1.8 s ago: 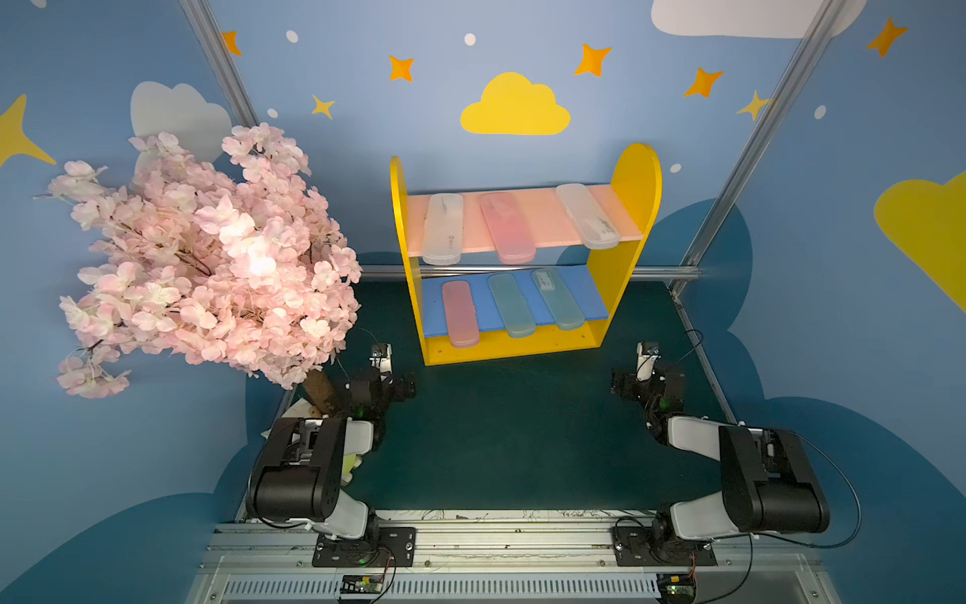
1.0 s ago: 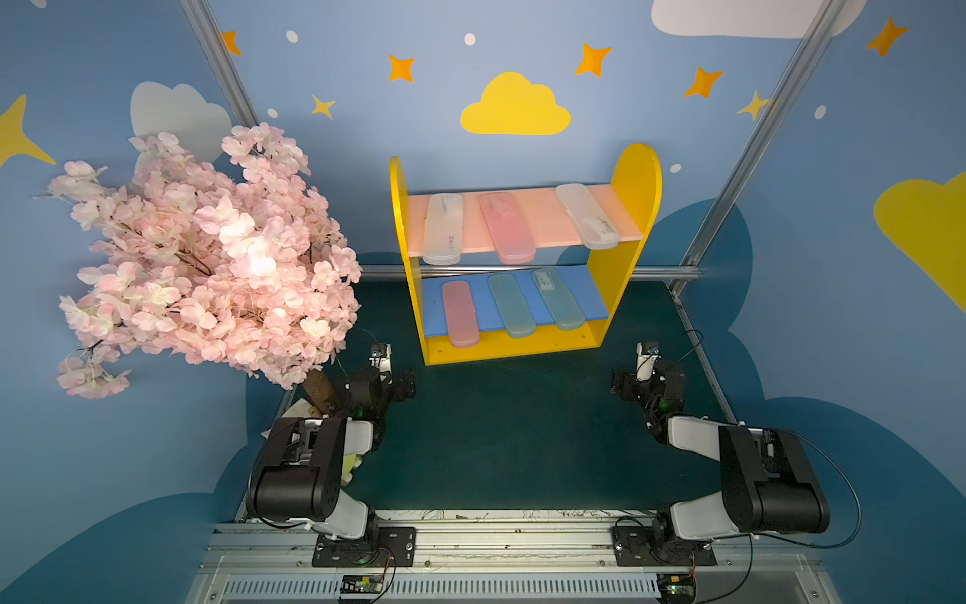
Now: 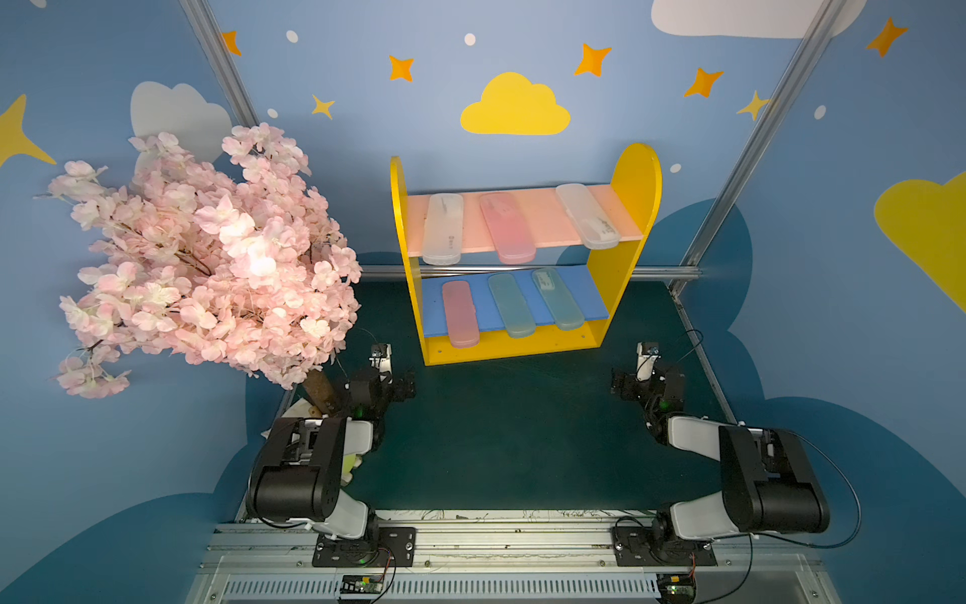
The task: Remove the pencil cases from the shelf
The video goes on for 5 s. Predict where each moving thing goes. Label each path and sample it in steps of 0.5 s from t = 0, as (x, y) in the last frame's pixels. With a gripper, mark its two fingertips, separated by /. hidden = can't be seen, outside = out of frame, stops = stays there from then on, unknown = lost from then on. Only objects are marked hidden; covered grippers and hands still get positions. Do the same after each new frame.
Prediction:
robot's left gripper: (377, 367)/(411, 367) (361, 344)/(398, 336) (375, 363)/(406, 352) (426, 363)/(449, 353) (443, 328)/(452, 302) (446, 292)/(443, 259) (433, 275)/(430, 249) (435, 267)/(432, 246) (433, 260)/(431, 244) (432, 253)/(430, 245) (435, 252)/(434, 246)
robot's right gripper: (611, 368)/(646, 369) (627, 336)/(664, 342) (611, 348)/(642, 352) (580, 360)/(608, 359) (574, 362)/(603, 360) (582, 360)/(613, 360) (591, 362)/(620, 362) (596, 361)/(625, 362) stops

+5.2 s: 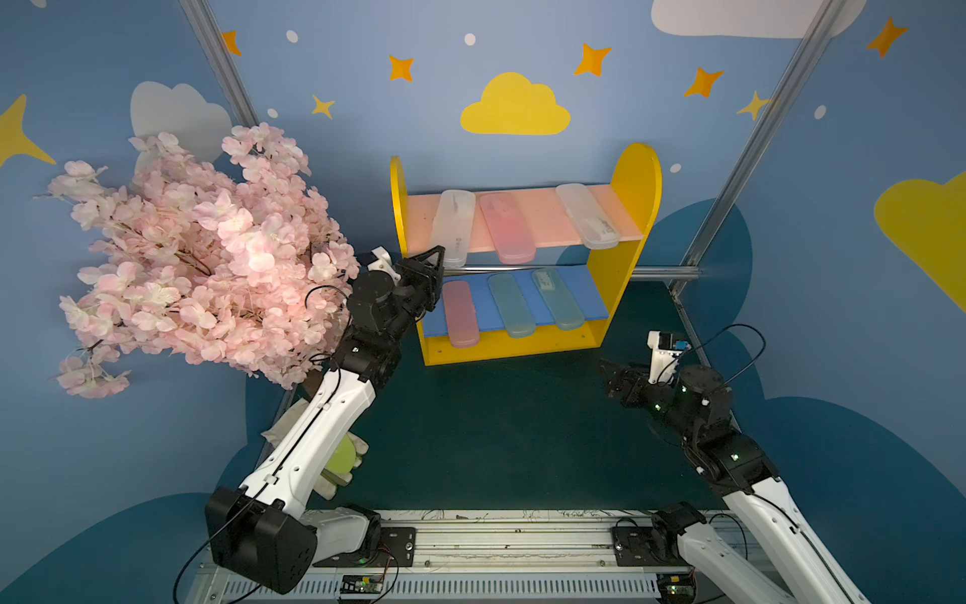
clear pencil case: (451, 228) (453, 245) (466, 311) (485, 351) (496, 353) (498, 351) (499, 350) (500, 347) (498, 346) (509, 365) (489, 417)
robot's left gripper: (438, 253)/(437, 247) (437, 278)/(436, 273) (447, 344)/(447, 340) (469, 379)/(470, 375) (479, 381)/(480, 377) (482, 380)/(483, 377) (483, 379)/(483, 376) (485, 378)/(486, 374) (482, 385)/(485, 373) (436, 396)/(455, 379) (391, 405)/(426, 394)
robot's right gripper: (600, 360)/(629, 361) (600, 360)/(630, 360) (584, 370)/(606, 368) (551, 381)/(564, 384) (523, 378)/(532, 388) (516, 355)/(522, 366) (506, 347)/(509, 356) (504, 346)/(506, 353) (504, 342)/(505, 347) (511, 365)/(513, 368) (488, 419)/(492, 421)

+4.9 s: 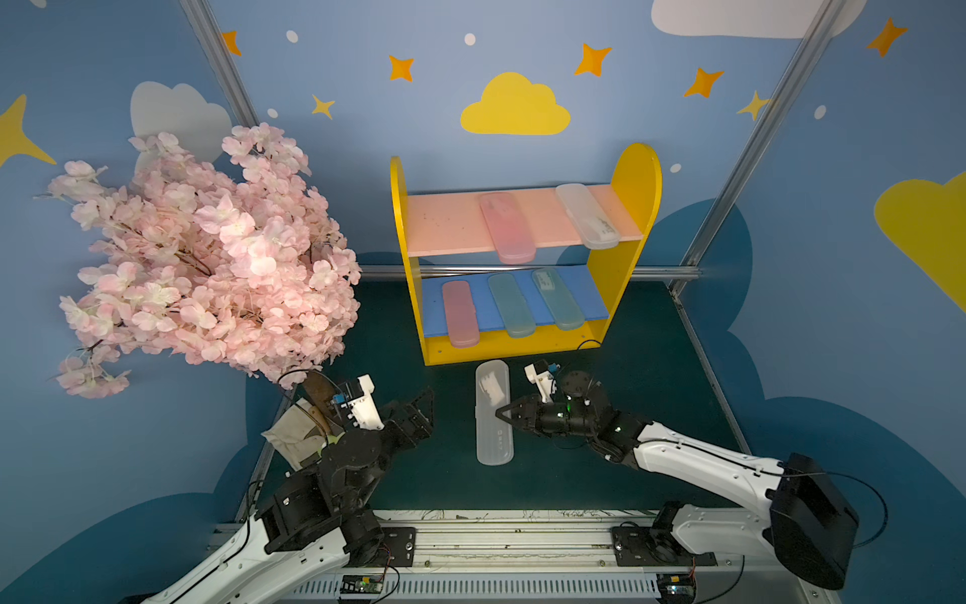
clear pencil case: (494, 412) (470, 435) (437, 427) (423, 423) (427, 427) stops
robot's left gripper: (399, 403)/(431, 392) (376, 410)/(414, 399) (373, 411)/(412, 399) (372, 413)/(411, 402) (374, 411)/(413, 400) (401, 391)/(437, 382) (461, 343)/(489, 324) (495, 311)/(507, 278) (507, 281)/(514, 249) (505, 266)/(509, 241) (507, 256)/(509, 240)
robot's right gripper: (494, 411)/(498, 413) (466, 436)/(471, 437) (433, 425)/(437, 427) (419, 422)/(424, 424) (421, 422)/(433, 429) (457, 414)/(478, 424) (517, 394)/(545, 400) (572, 388)/(600, 395) (576, 387)/(605, 395) stops

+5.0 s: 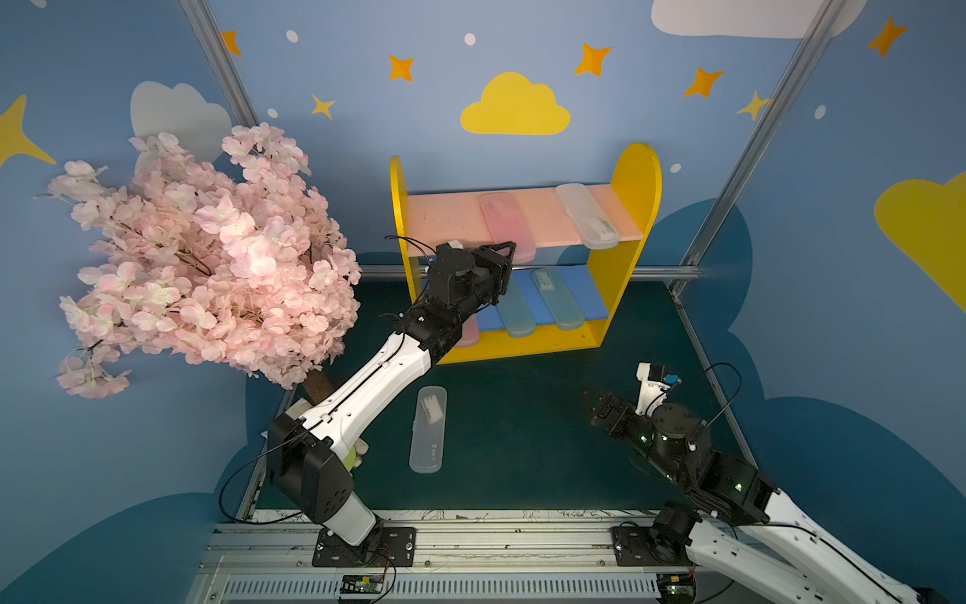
pink pencil case: (509, 228) (509, 228) (515, 237) (500, 279) (500, 335) (501, 358) (503, 360) (504, 357) (507, 373) (506, 412) (482, 433)
robot's left gripper: (507, 256)/(509, 240) (508, 247)/(509, 241) (510, 258)/(511, 252) (489, 306)/(490, 302) (491, 375)/(492, 371) (492, 392)/(493, 388) (494, 392)/(495, 388) (497, 390)/(497, 386) (474, 401)/(479, 384) (423, 414)/(441, 395) (412, 413)/(432, 395)
robot's right gripper: (583, 386)/(610, 395) (586, 386)/(612, 395) (586, 387)/(612, 394) (572, 390)/(592, 389) (550, 389)/(563, 387) (527, 374)/(537, 382) (514, 360)/(519, 370) (511, 352)/(511, 356) (512, 359)/(513, 363) (508, 409)/(511, 411) (480, 431)/(484, 433)

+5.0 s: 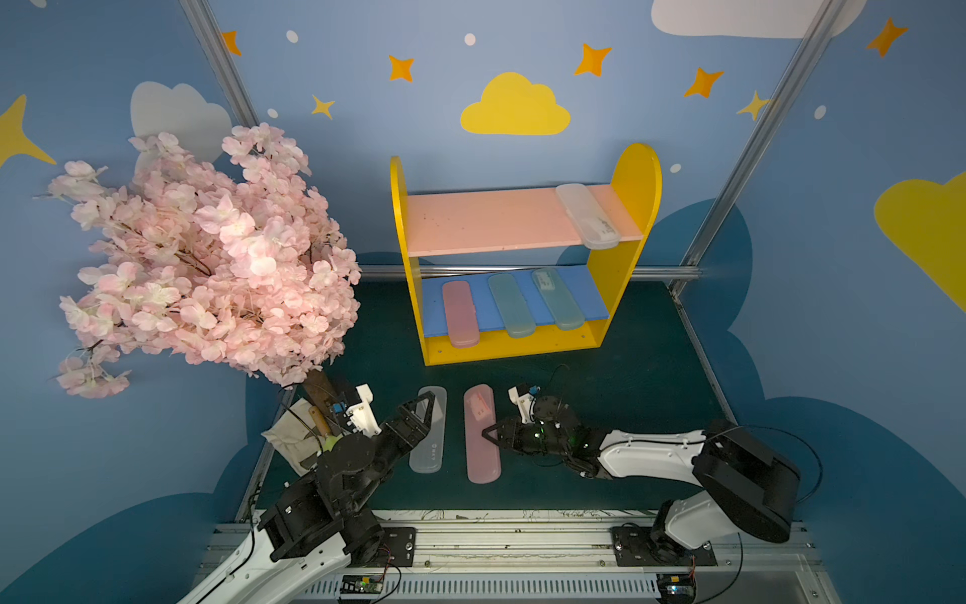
pink pencil case: (481, 433) (464, 426) stops
robot's left gripper: (412, 413)/(432, 395) (408, 416)/(428, 398) (405, 418)/(425, 400) (404, 419)/(423, 401) (409, 416)/(429, 398) (453, 379)/(475, 359) (521, 330)/(540, 302) (565, 288)/(576, 256) (600, 260)/(607, 231) (597, 257)/(605, 232) (587, 240)/(595, 218)
robot's right gripper: (480, 431)/(484, 433) (460, 424)/(464, 426) (456, 426)/(460, 428) (452, 425)/(460, 430) (460, 423)/(474, 433) (495, 413)/(522, 425) (562, 396)/(592, 404) (596, 397)/(627, 407) (602, 398)/(633, 408) stops

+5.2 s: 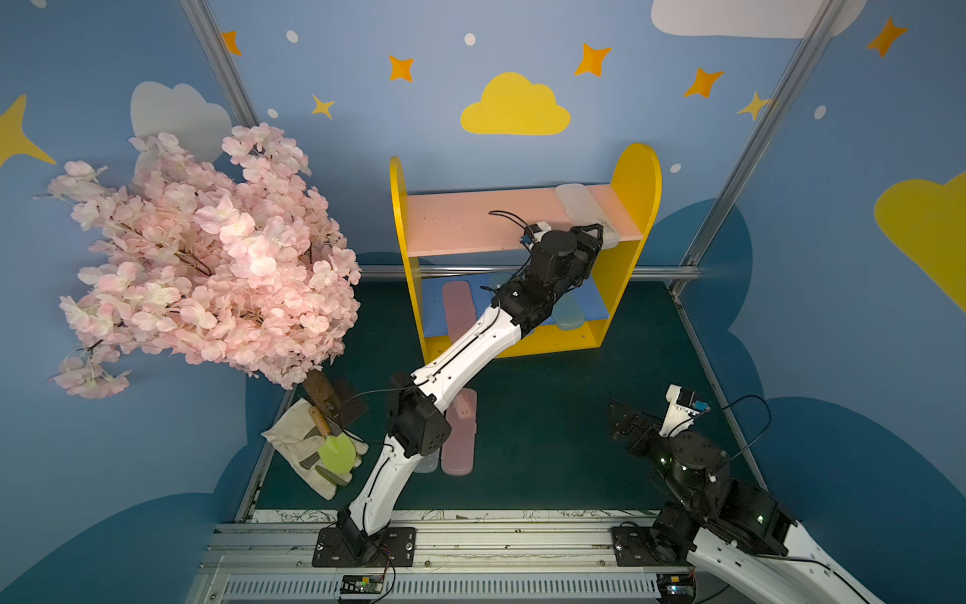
clear pencil case: (587, 216) (587, 216) (595, 214) (575, 240) (519, 296) (494, 339) (499, 360) (504, 363) stops
robot's left gripper: (589, 240)/(597, 221) (591, 236)/(595, 227) (598, 235)/(601, 229) (572, 268)/(575, 262) (511, 333)/(512, 329) (487, 379)/(488, 375) (492, 394)/(493, 391) (495, 398)/(496, 394) (499, 399)/(500, 395) (500, 398)/(501, 394) (474, 408)/(483, 391)
robot's right gripper: (611, 399)/(641, 410) (613, 399)/(643, 411) (613, 399)/(643, 410) (609, 399)/(640, 408) (595, 400)/(622, 402) (563, 402)/(579, 401) (538, 376)/(548, 384) (522, 364)/(528, 375) (515, 360)/(518, 368) (514, 359)/(515, 363) (520, 374)/(522, 378)

